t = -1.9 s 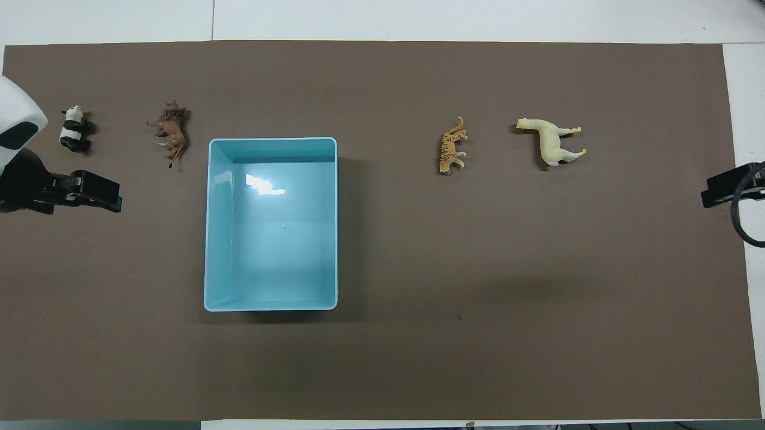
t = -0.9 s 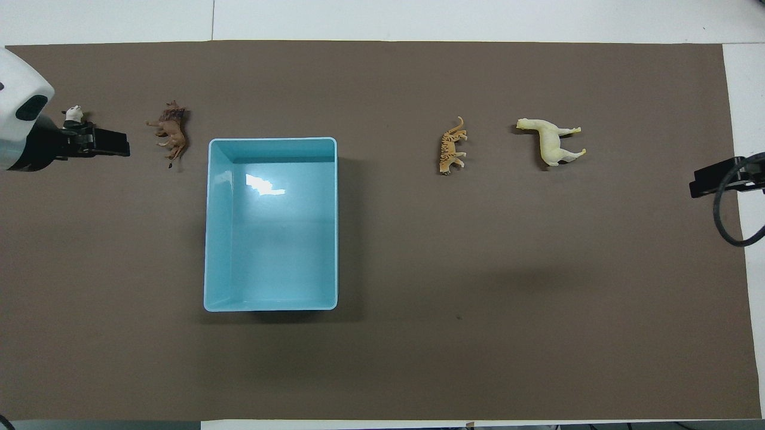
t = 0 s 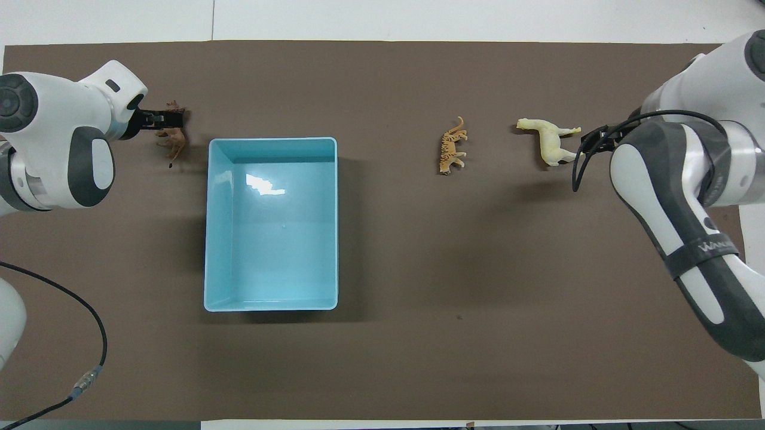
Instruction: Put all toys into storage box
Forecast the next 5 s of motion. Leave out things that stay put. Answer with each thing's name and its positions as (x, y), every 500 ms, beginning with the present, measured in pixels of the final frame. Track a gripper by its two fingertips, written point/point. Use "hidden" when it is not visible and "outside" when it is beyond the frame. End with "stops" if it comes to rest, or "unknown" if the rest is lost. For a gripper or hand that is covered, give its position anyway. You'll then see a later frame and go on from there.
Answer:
brown toy lion: (171, 131) (171, 131) (171, 131) (171, 129) (155, 113) (198, 127) (271, 195) (287, 210) (287, 208) (283, 198) (283, 198)
cream toy llama: (551, 141) (551, 141) (551, 141) (551, 141) (551, 141) (543, 134) (481, 145) (394, 176) (297, 221) hidden (293, 247)
robot's left gripper: (176, 121)/(133, 121) (187, 136)/(146, 136) (189, 138)/(157, 139) (182, 136)/(167, 136) (168, 114)/(151, 116) (283, 183)/(264, 186) (271, 181)/(224, 188) (124, 130)/(73, 130) (96, 95)/(49, 95) (75, 91)/(29, 94) (85, 98)/(42, 102)
robot's right gripper: (627, 145)/(579, 149) (594, 136)/(549, 142) (577, 140)/(536, 147) (570, 140)/(533, 146) (558, 138)/(540, 141) (583, 117)/(564, 119) (525, 139)/(502, 140) (356, 192)/(332, 193) (291, 231)/(271, 233) (317, 231)/(267, 227) (441, 141)/(392, 133)

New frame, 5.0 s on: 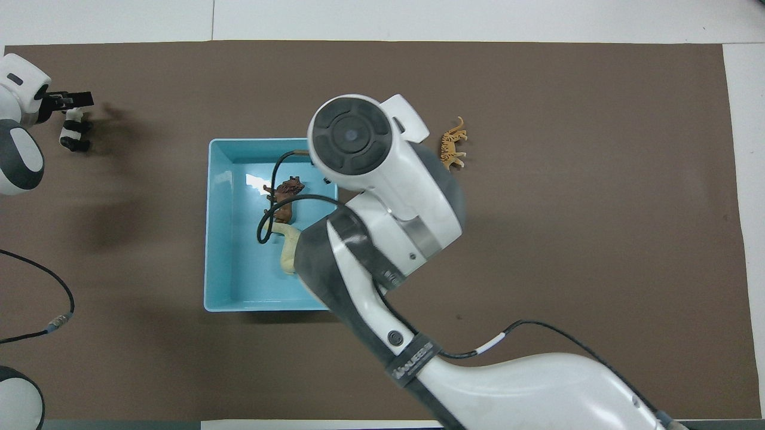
black and white toy panda: (74, 129) (74, 129) (76, 133) (78, 135) (78, 135) (77, 136) (73, 143) (70, 161) (78, 172) (92, 165) (161, 163)
robot's left gripper: (86, 99)/(43, 102) (85, 105)/(67, 106) (83, 107)/(79, 108) (86, 96)/(79, 97) (72, 102)/(27, 101) (81, 124)/(39, 114) (100, 140)/(59, 128) (91, 148)/(63, 140) (85, 153)/(82, 153) (106, 135)/(103, 135) (212, 133)/(208, 134)
robot's right gripper: (448, 138)/(399, 130) (475, 142)/(431, 135) (476, 144)/(435, 136) (471, 146)/(432, 140) (456, 145)/(442, 142) (458, 147)/(444, 144) (474, 129)/(459, 126) (483, 121)/(467, 117) stops

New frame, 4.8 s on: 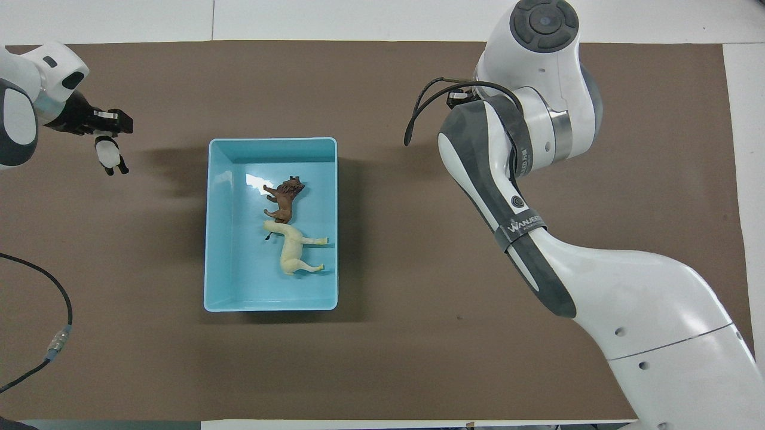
black and white toy panda: (109, 149) (250, 187) (251, 209) (252, 223) stops
orange striped toy tiger: hidden hidden hidden (375, 135) hidden hidden (252, 262) stops
robot's left gripper: (159, 119)/(156, 120) (247, 165)/(228, 170) (181, 146)/(127, 160) (101, 193)/(39, 195) (99, 198)/(36, 195) (100, 199)/(37, 196) (112, 194)/(49, 186) stops
robot's right gripper: (484, 119)/(468, 116) (485, 115)/(468, 112) (464, 122)/(446, 118) (277, 165)/(255, 162) (261, 202)/(237, 199) (289, 189)/(235, 174) (504, 103)/(449, 90) (649, 104)/(597, 97) (758, 147)/(694, 143) outside/(733, 188) (764, 180)/(698, 180)

